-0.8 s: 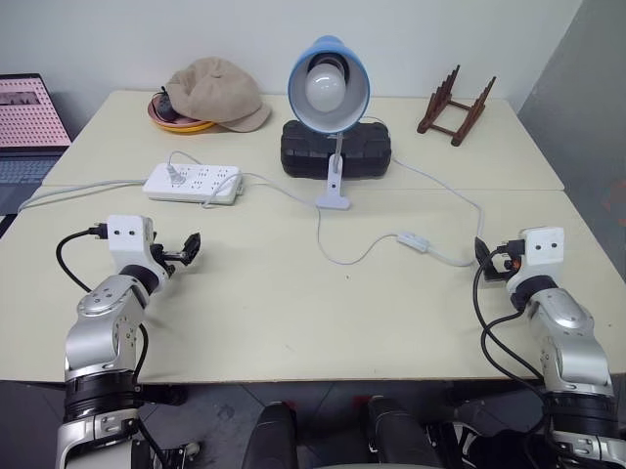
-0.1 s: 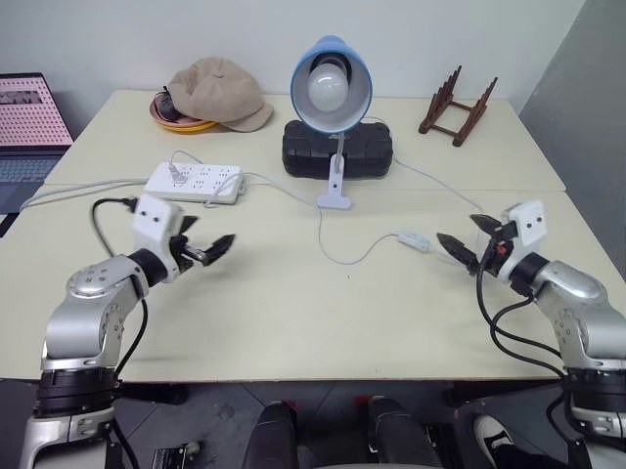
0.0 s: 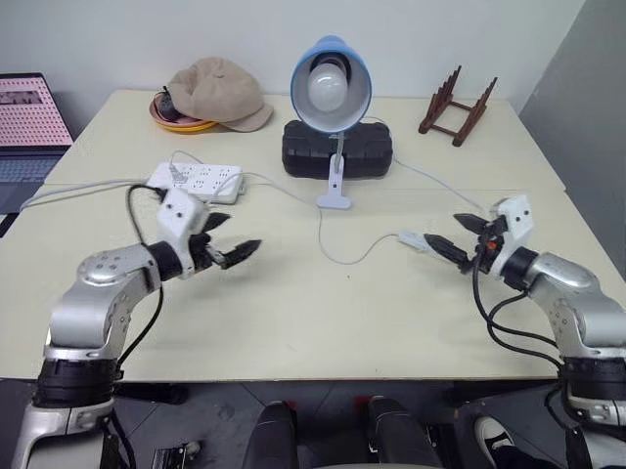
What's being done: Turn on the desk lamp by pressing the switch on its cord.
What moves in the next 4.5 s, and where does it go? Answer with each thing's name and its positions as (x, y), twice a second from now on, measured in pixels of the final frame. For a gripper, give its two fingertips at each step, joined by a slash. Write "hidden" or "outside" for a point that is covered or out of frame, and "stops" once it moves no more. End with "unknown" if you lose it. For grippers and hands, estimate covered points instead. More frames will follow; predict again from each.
white inline cord switch: (413, 241) (413, 241) (406, 241) (401, 226) (391, 214) (374, 217) (366, 222) (365, 222) (361, 218) (364, 215)
left gripper: (262, 240)/(232, 216) (324, 266)/(311, 226) (326, 270)/(314, 229) (340, 272)/(326, 241) (360, 249)/(351, 239) (373, 227)/(369, 225) (372, 222)/(369, 219) (365, 227)/(361, 225) (354, 239)/(350, 237) (336, 256)/(332, 253)
right gripper: (424, 234)/(453, 215) (402, 254)/(424, 240) (401, 249)/(416, 240) (399, 236)/(411, 229) (390, 228)/(403, 217) (374, 233)/(389, 217) (366, 237)/(381, 221) (365, 237)/(380, 221) (361, 233)/(377, 217) (364, 230)/(378, 215)

